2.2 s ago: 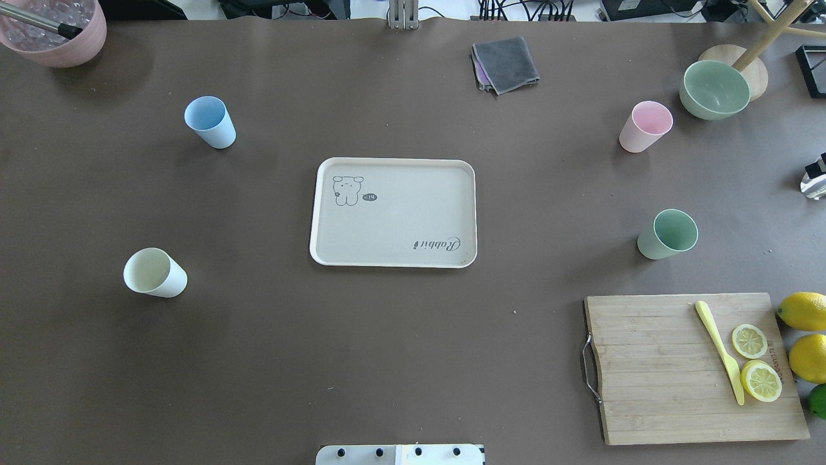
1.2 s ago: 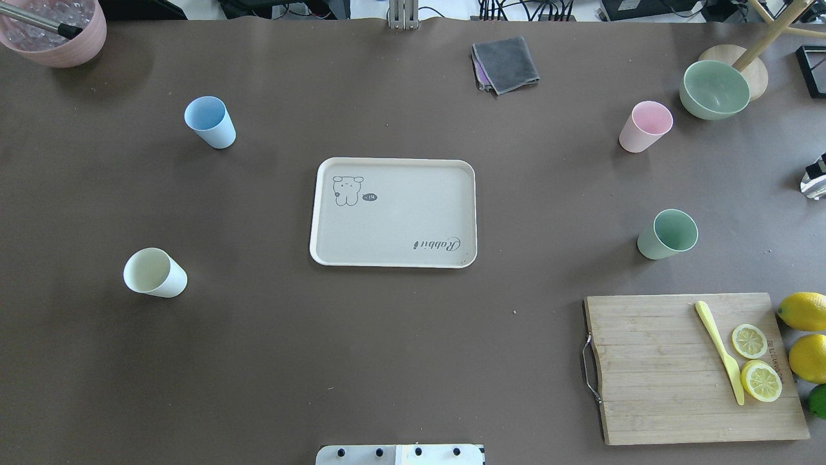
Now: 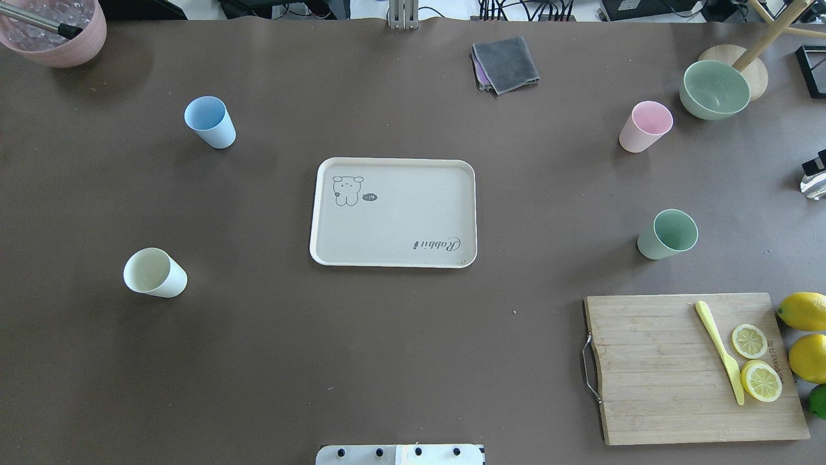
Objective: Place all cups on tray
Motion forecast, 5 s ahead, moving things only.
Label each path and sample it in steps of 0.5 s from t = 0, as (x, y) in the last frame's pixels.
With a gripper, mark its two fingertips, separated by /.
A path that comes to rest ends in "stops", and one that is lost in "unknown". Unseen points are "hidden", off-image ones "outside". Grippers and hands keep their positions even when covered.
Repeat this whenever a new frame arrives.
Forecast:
green cup: (669, 234) (669, 234) (669, 234) (669, 234) (669, 234) (669, 234) (669, 234) (669, 234) (664, 232) (610, 214) (522, 207)
robot's left gripper: outside outside outside outside outside outside outside outside outside outside/(3, 170) (32, 177)/(82, 176)
robot's right gripper: (805, 171)/outside (799, 173)/outside (797, 176)/outside (788, 176)/outside (732, 195)/(771, 186) (698, 222)/(736, 211) (686, 226)/(723, 216) (676, 232)/(710, 224) (677, 231)/(686, 229) (633, 206)/(634, 205) (532, 205)/(533, 205)

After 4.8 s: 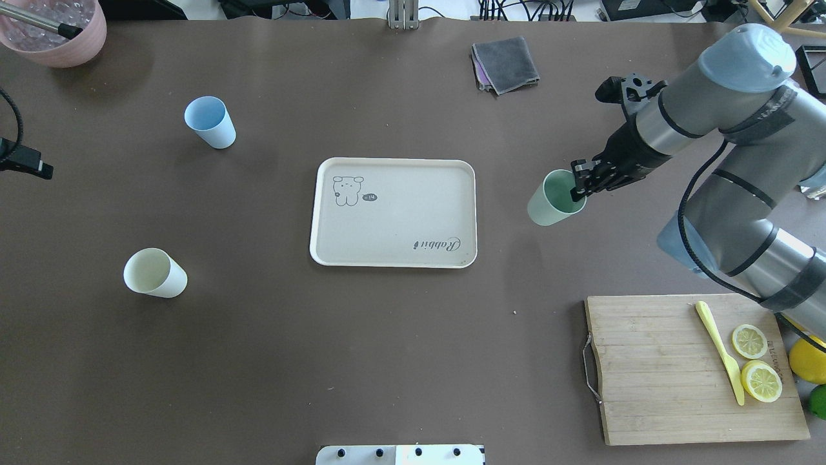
green cup: (558, 198) (475, 219) (456, 229) stops
cream cup: (155, 273) (155, 273) (155, 273) (155, 273) (155, 273) (156, 272) (166, 270) (224, 240) (303, 205) (339, 209) (369, 212)
robot's left gripper: outside/(47, 173) (59, 183)/(108, 181) (99, 205)/(147, 204) (104, 248)/(152, 250) (103, 270)/(149, 273) (116, 274)/(146, 277) (147, 271)/(148, 271) (214, 227)/(216, 227) (301, 205)/(302, 205) (340, 213)/(342, 213) (347, 208)/(353, 208)
robot's right gripper: (575, 197)/(577, 197) (490, 219)/(491, 219) (472, 227)/(476, 227) (460, 211)/(497, 213) (461, 203)/(507, 207) (465, 198)/(511, 203) (496, 171)/(542, 180) (579, 140)/(624, 146) (639, 128)/(685, 130) (658, 131)/(703, 132) (658, 130)/(703, 132)

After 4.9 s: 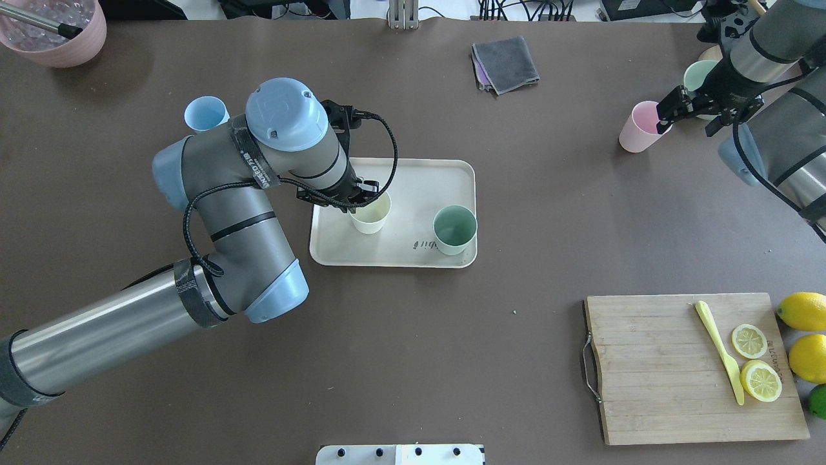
pink cup: (645, 127) (645, 127) (645, 127) (626, 123) (590, 116) (551, 111) (496, 131) (463, 150) (452, 168) (450, 174) (450, 174)
blue cup: (210, 121) (210, 121) hidden hidden hidden (210, 121) (210, 121) (225, 117) (281, 126) (321, 143) (334, 158)
robot's left gripper: (348, 209)/(351, 209) (325, 206)/(361, 207) (287, 198)/(336, 202) (209, 145)/(259, 153) (120, 108)/(171, 115) (131, 101)/(177, 105) (159, 117)/(202, 118) (201, 118)/(209, 118) (269, 125)/(270, 125) (313, 153)/(315, 152) (324, 173)/(335, 171)
robot's right gripper: (659, 131)/(704, 133) (653, 124)/(697, 128) (650, 129)/(688, 134) (656, 138)/(664, 139) (634, 124)/(636, 124) (566, 120)/(568, 120) (512, 138)/(514, 139) (478, 160)/(480, 161) (463, 172)/(476, 175) (453, 153)/(496, 166) (469, 136)/(514, 150)

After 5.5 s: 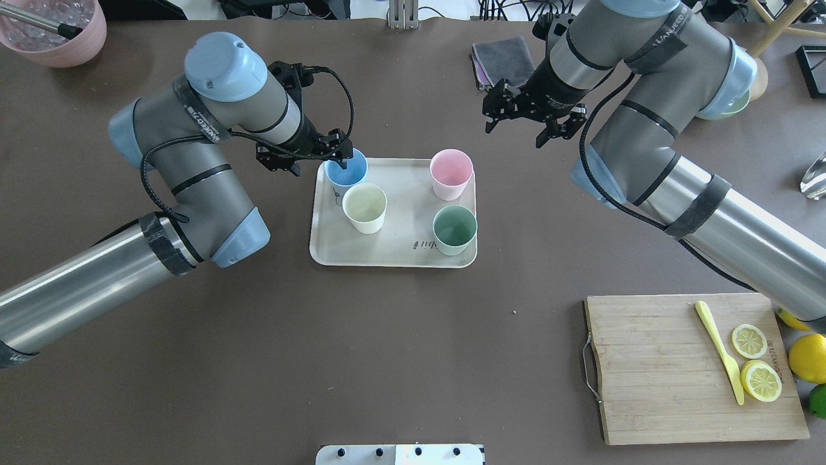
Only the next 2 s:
robot's left gripper: (286, 166)/(331, 161) (144, 146)/(193, 156) outside/(15, 160) outside outside
robot's right gripper: (507, 125)/(552, 138) (612, 110)/(656, 115) (724, 127)/(766, 126) (769, 141)/(811, 136) (776, 142)/(818, 137)

